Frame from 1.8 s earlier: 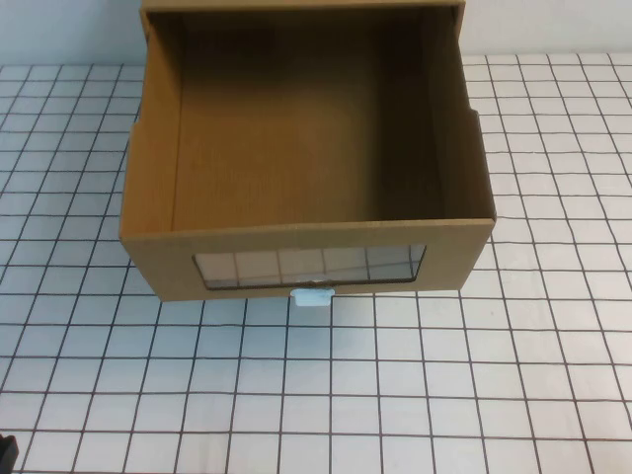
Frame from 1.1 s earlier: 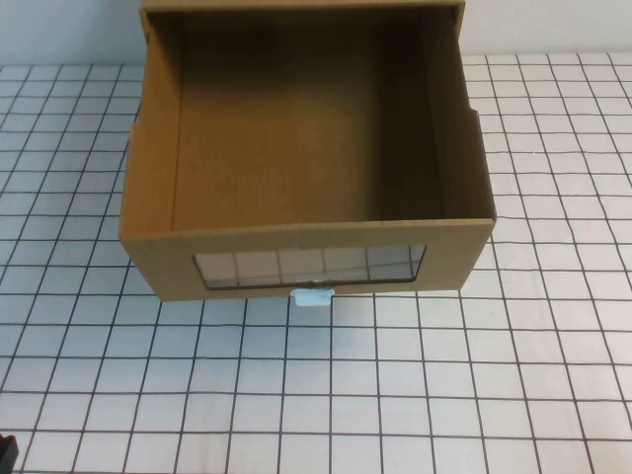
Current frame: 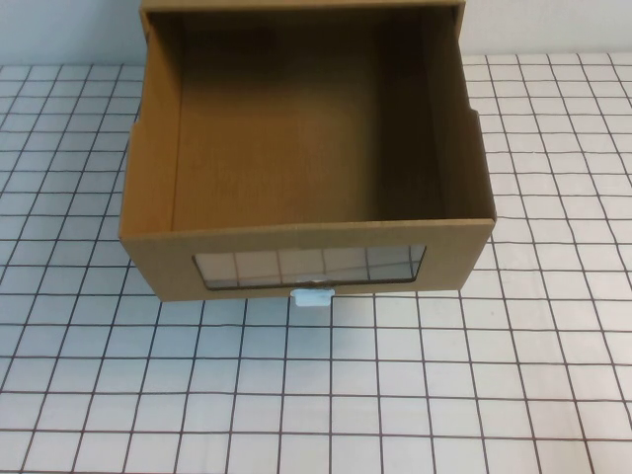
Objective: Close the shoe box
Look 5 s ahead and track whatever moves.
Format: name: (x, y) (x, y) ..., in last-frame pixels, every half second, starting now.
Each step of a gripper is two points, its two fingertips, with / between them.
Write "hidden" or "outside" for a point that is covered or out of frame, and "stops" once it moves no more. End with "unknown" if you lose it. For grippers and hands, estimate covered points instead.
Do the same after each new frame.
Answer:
brown cardboard shoe box drawer: (307, 154) (307, 154) (307, 154) (307, 154) (307, 154) (307, 155) (308, 155) (308, 156) (309, 157) (308, 138) (307, 105)
right gripper: outside outside outside outside outside outside outside (322, 364)/(386, 448) (247, 398)/(290, 466) (218, 344)/(245, 398) (219, 232)/(233, 274)

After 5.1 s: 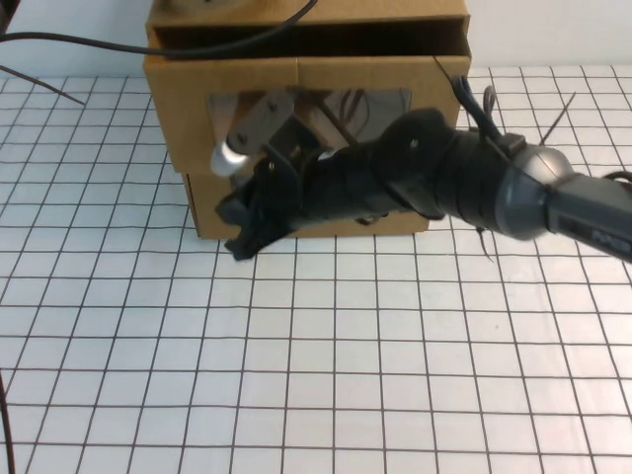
brown cardboard shoe box drawer: (307, 99) (309, 82) (307, 75) (306, 67) stops
right gripper: (219, 209)/(231, 249) (228, 180)/(244, 213) (183, 188)/(211, 225) outside outside outside outside outside outside outside outside

